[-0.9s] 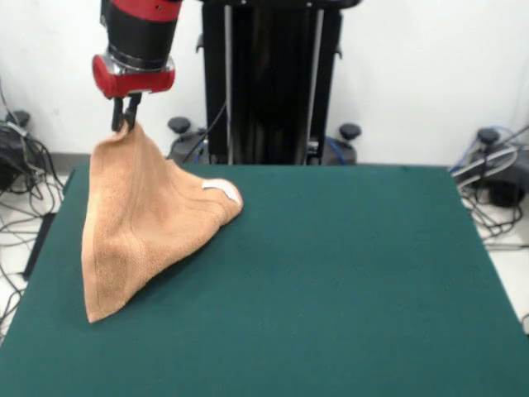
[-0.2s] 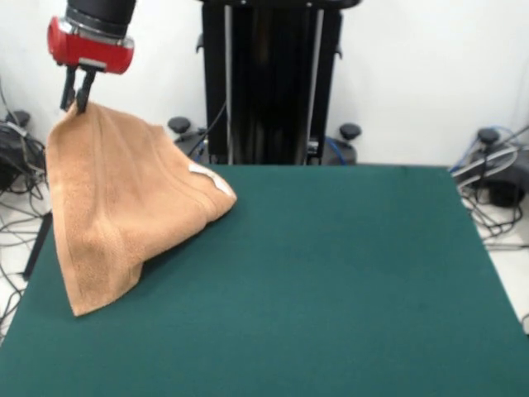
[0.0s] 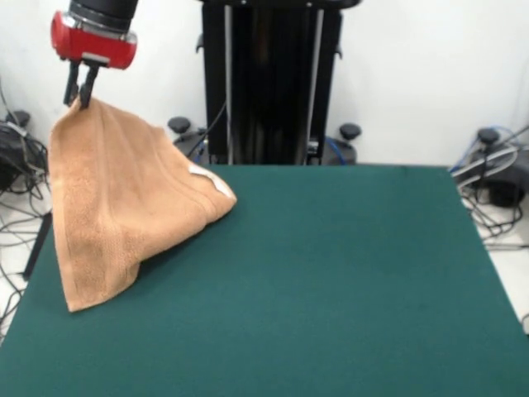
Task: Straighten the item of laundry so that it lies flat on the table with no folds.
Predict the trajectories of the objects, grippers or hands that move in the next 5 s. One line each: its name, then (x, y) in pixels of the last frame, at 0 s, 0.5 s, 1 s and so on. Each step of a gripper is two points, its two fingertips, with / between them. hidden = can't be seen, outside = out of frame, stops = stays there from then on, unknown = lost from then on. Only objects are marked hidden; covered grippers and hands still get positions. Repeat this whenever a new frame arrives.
orange towel: (123, 195) (131, 195) (203, 147) (279, 85) (320, 51) (341, 60) (313, 73) (292, 89) (249, 130) (221, 137) (189, 106)
gripper: (81, 108)/(81, 108) (118, 98)/(118, 98) (230, 43)/(230, 43) outside outside outside outside outside (233, 38)/(233, 38) (215, 23)/(215, 23) outside

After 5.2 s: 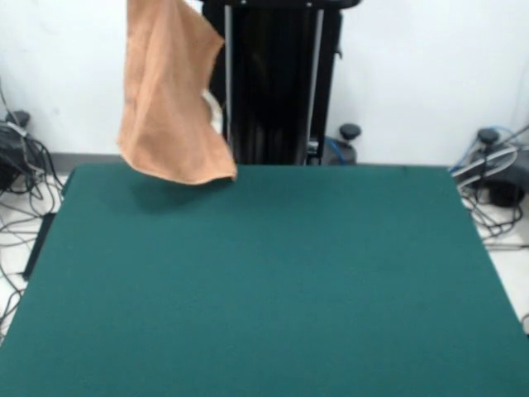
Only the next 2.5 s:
orange towel: (172, 89) (159, 80) (134, 49) (131, 29) (103, 115) (134, 187)
gripper: outside outside outside outside (75, 56)/(75, 56) (198, 124)/(198, 124)

